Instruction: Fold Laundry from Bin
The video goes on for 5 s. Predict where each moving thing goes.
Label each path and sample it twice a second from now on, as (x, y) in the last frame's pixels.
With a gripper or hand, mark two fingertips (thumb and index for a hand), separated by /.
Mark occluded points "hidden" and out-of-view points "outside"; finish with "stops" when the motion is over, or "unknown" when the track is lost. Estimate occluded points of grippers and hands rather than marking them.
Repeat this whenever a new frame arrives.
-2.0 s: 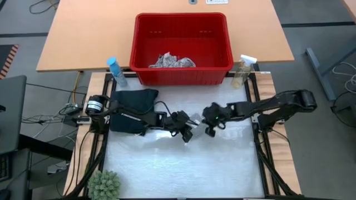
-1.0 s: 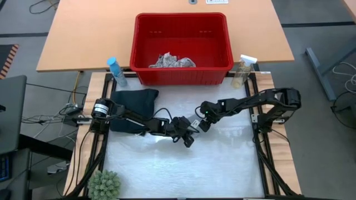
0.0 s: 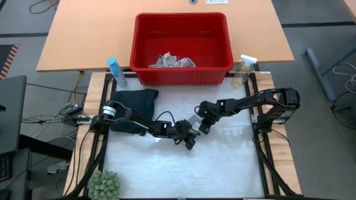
small gray folded garment: (195, 125) (184, 117) (170, 111) (153, 110) (137, 108) (127, 101) (123, 98) (122, 99) (126, 102) (125, 98) (133, 105)
robot's left gripper: (194, 137)/(194, 137) (185, 134)/(185, 134) (165, 125)/(165, 125) (153, 120)/(153, 120) (145, 119)/(145, 119) (141, 113)/(141, 113) (141, 111)/(141, 111) (140, 110)/(140, 110) (140, 110)/(140, 110) (140, 109)/(140, 109) (144, 113)/(144, 113)
robot's right gripper: (201, 127)/(201, 127) (189, 120)/(189, 120) (179, 113)/(179, 113) (156, 116)/(156, 116) (135, 116)/(135, 116) (128, 104)/(128, 104) (124, 97)/(124, 97) (123, 101)/(123, 101) (126, 110)/(127, 110) (127, 97)/(127, 97) (133, 113)/(133, 113)

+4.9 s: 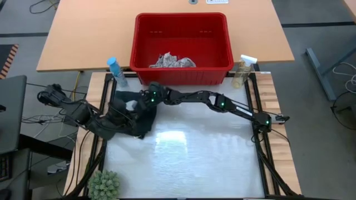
small gray folded garment: (132, 105) (137, 106) (145, 107) (147, 104) (149, 102) (150, 100) (150, 100) (151, 100) (151, 100) stops
dark folded garment: (135, 113) (141, 111) (141, 110) stops
robot's left gripper: (142, 112)/(142, 112) (147, 117)/(147, 117) (147, 114)/(147, 114) (145, 112)/(145, 112) (139, 102)/(139, 102) (140, 99)/(143, 100) (139, 99)/(143, 100) (141, 96)/(145, 97) (146, 96)/(149, 96) (141, 94)/(145, 95) (149, 101)/(152, 101)
robot's right gripper: (132, 113)/(132, 113) (140, 106)/(140, 106) (151, 109)/(151, 108) (155, 95)/(155, 92) (159, 89)/(159, 86) (167, 89)/(168, 86) (164, 90)/(164, 88) (163, 91)/(163, 89) (162, 95)/(162, 93) stops

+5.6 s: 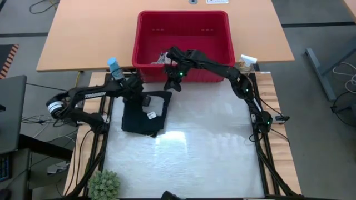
small gray folded garment: (153, 106) (150, 106) (148, 106) (146, 106) (146, 106) (143, 106) (135, 106) (131, 106) stops
dark folded garment: (146, 113) (146, 113) (146, 113) (146, 113) (146, 113) (144, 113) (137, 112) (132, 112) stops
hand on the right: outside outside outside outside outside outside outside outside outside (208, 190)/(220, 175) (197, 163)/(209, 147)
robot's left gripper: (147, 105)/(147, 105) (139, 106)/(139, 106) (137, 105)/(140, 106) (138, 101)/(141, 102) (159, 99)/(159, 99) (165, 111)/(165, 111) (153, 113)/(153, 113) (144, 109)/(144, 109) (149, 100)/(152, 102) (131, 67)/(134, 69) (130, 63)/(134, 62)
robot's right gripper: (165, 90)/(165, 89) (164, 94)/(164, 93) (162, 99)/(162, 98) (171, 88)/(171, 87) (200, 64)/(200, 62) (212, 59)/(212, 57) (213, 60)/(213, 58) (212, 61)/(212, 58) (208, 55)/(209, 52) (185, 29)/(189, 25) (186, 36)/(188, 33)

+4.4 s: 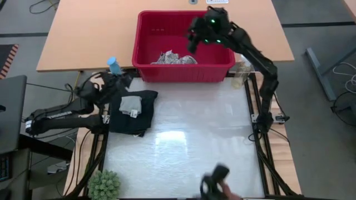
hand on the left: outside outside outside outside outside outside outside (161, 192)/(150, 175) (164, 186)/(157, 167) (167, 184)/(162, 167) (167, 180)/(163, 163)
hand on the right: (210, 197)/(222, 183) (197, 162)/(211, 145) (194, 167)/(204, 156) (197, 168)/(208, 155) (198, 177)/(205, 160) (200, 185)/(206, 165) (205, 188)/(213, 167) (209, 192)/(220, 169) (217, 192)/(228, 166) (221, 193)/(231, 166) (224, 195)/(235, 169)
robot's left gripper: (134, 70)/(136, 72) (129, 63)/(133, 63) (134, 64)/(138, 62) (137, 66)/(141, 65) (135, 59)/(139, 59) (134, 57)/(138, 57) (140, 50)/(144, 51) (170, 37)/(175, 41) (177, 52)/(179, 56) (183, 63)/(184, 68) (181, 65)/(181, 66)
robot's right gripper: (185, 37)/(188, 32) (187, 32)/(190, 28) (182, 50)/(184, 46) (181, 53)/(183, 49) (183, 54)/(186, 49) (179, 65)/(181, 59) (176, 62)/(178, 55) (185, 41)/(188, 32) (194, 35)/(197, 27) stops

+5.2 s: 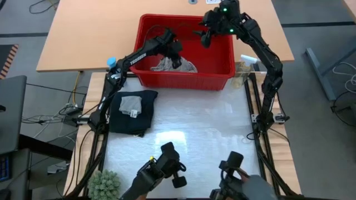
light gray patterned garment: (174, 66) (178, 56) (176, 59) (161, 111) (165, 138) (183, 122) (190, 112) (189, 115) (191, 114) (192, 114) (198, 110)
hand on the right: (226, 196)/(239, 171) (240, 194)/(248, 178) (240, 194)/(248, 178) outside outside outside outside outside outside outside outside
robot's left gripper: (181, 59)/(181, 59) (180, 38)/(180, 38) (173, 27)/(173, 27) (158, 89)/(158, 89) (172, 121)/(172, 121) (194, 93)/(194, 93) (196, 76)/(196, 76) (197, 81)/(197, 81) (196, 81)/(196, 81) (181, 98)/(181, 98) (167, 76)/(167, 76)
robot's right gripper: (195, 34)/(198, 26) (200, 29)/(204, 20) (200, 28)/(205, 20) (196, 48)/(199, 39) (213, 103)/(210, 92) (219, 130)/(216, 119) (209, 119)/(212, 109) (204, 112)/(209, 102) (197, 118)/(199, 113) (212, 111)/(212, 110) (225, 78)/(226, 77)

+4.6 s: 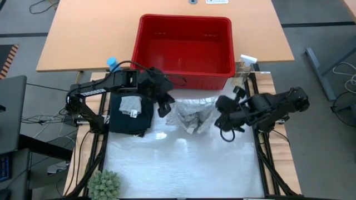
light gray patterned garment: (192, 114) (200, 109) (207, 104) (210, 112) (211, 130) (213, 143) (214, 146) (207, 140) (195, 126) (192, 100) (198, 89)
robot's left gripper: (176, 100)/(176, 100) (167, 71)/(167, 71) (160, 82)/(160, 82) (179, 110)/(179, 117) (187, 101)/(189, 110) (197, 108)/(198, 116) (201, 118)/(202, 125) (195, 123)/(195, 123) (170, 100)/(170, 100) (157, 77)/(157, 77) (158, 62)/(158, 62)
robot's right gripper: (218, 105)/(218, 105) (228, 72)/(228, 72) (226, 75)/(227, 75) (223, 98)/(223, 98) (231, 140)/(231, 139) (226, 155)/(226, 155) (229, 161)/(229, 160) (228, 156)/(228, 156) (216, 126)/(217, 126) (229, 78)/(229, 78) (241, 63)/(241, 63)

